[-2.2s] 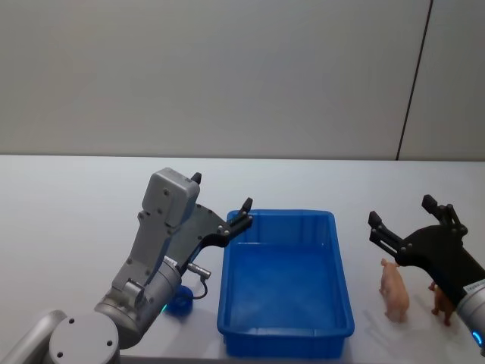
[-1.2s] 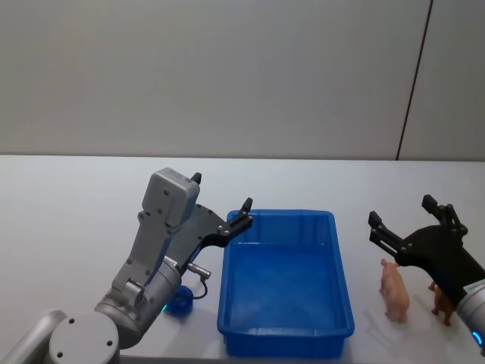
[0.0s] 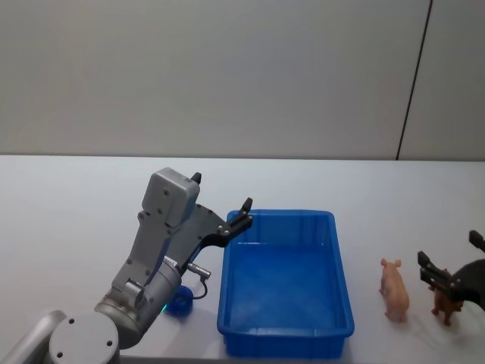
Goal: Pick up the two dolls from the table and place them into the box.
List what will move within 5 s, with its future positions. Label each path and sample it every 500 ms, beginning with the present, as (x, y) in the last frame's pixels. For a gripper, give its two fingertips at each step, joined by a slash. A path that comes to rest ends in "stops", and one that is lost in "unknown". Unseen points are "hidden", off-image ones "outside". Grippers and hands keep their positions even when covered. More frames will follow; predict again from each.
brown toy horse: (446, 296) (446, 296) (446, 296) (446, 286) (439, 253) (397, 237) (336, 254) (305, 302) (297, 310) stops
robot's right gripper: (418, 259)/(466, 238) (427, 285)/(473, 264) (423, 305)/(462, 286) (432, 300)/(451, 291) (429, 267)/(449, 258) (392, 238)/(412, 227) (322, 259)/(340, 244) (289, 274)/(321, 247) (312, 265)/(353, 235) (351, 278)/(392, 251) (372, 298)/(413, 272)

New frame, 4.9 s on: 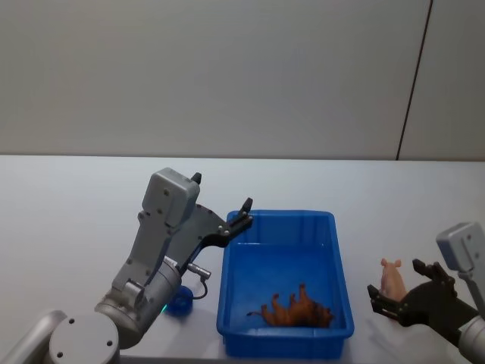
pink toy pig: (394, 290) (394, 290) (395, 289) (393, 262) (385, 229) (339, 235) (291, 261) stops
robot's left gripper: (196, 176)/(244, 199) (196, 176)/(244, 199) (196, 176)/(244, 199) (196, 176)/(244, 199) (196, 176)/(244, 199) (196, 176)/(244, 199) (196, 176)/(244, 199) (196, 176)/(244, 199) (191, 181)/(240, 204) (164, 212)/(215, 232) (147, 242)/(196, 261)
robot's right gripper: (369, 292)/(410, 267) (376, 310)/(415, 287) (381, 310)/(405, 298) (387, 284)/(403, 277) (377, 248)/(393, 240) (332, 259)/(349, 247) (304, 270)/(340, 244) (330, 251)/(372, 225) (347, 243)/(390, 219) (352, 241)/(395, 217) (354, 241)/(396, 216)

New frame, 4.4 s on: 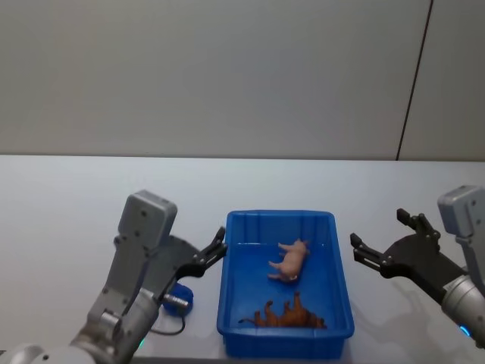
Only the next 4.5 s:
round blue toy: (178, 300) (178, 300) (178, 300) (178, 300) (178, 300) (178, 298) (176, 288) (182, 265) (216, 236) (248, 265)
robot's left gripper: (167, 208)/(218, 228) (148, 238)/(197, 257) (148, 259)/(192, 281) (150, 272)/(189, 296) (150, 277)/(186, 301) (156, 279)/(188, 303) (166, 283)/(185, 299) (169, 250)/(185, 265) (211, 206)/(226, 223) (246, 176)/(273, 210)

